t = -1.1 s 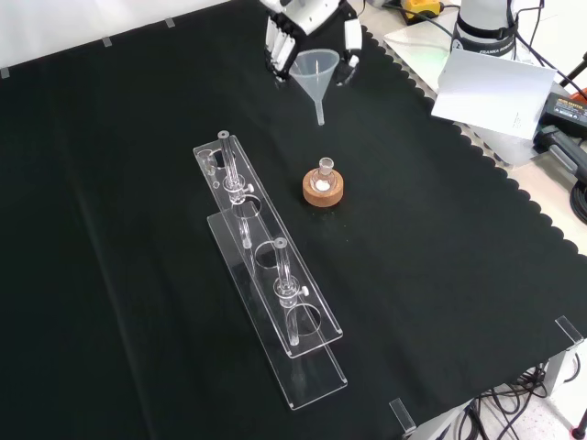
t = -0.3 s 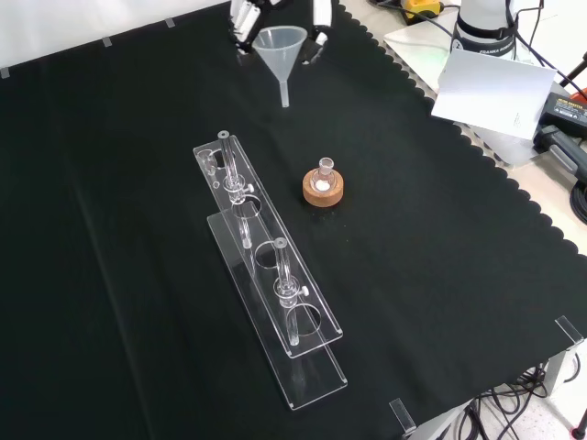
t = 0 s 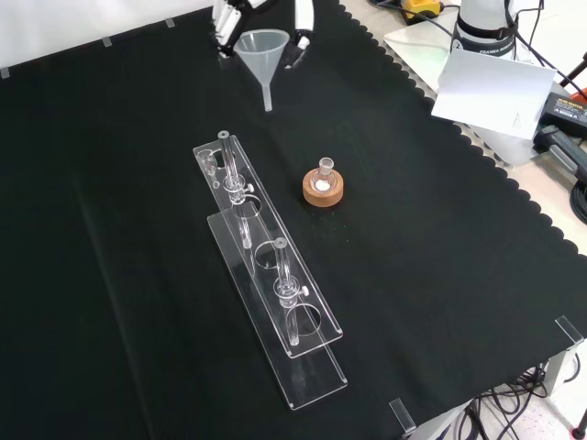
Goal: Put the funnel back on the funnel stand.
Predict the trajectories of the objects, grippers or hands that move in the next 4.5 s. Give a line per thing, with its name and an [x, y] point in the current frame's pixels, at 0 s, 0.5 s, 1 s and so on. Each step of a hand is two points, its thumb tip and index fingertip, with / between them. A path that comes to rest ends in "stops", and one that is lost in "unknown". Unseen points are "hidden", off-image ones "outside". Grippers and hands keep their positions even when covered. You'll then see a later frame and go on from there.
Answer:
translucent plastic funnel: [262, 57] [245, 64] [227, 88] [226, 98] [222, 111] [220, 120] [220, 133] [216, 145] stops
white five-fingered robot hand: [286, 67]/[227, 61] [268, 73]/[210, 69] [251, 99]/[191, 92] [250, 110]/[191, 104] [247, 123]/[188, 117] [243, 133]/[185, 128] [246, 144]/[185, 139] [260, 145]/[182, 145] [281, 132]/[191, 129] [294, 86]/[206, 74]

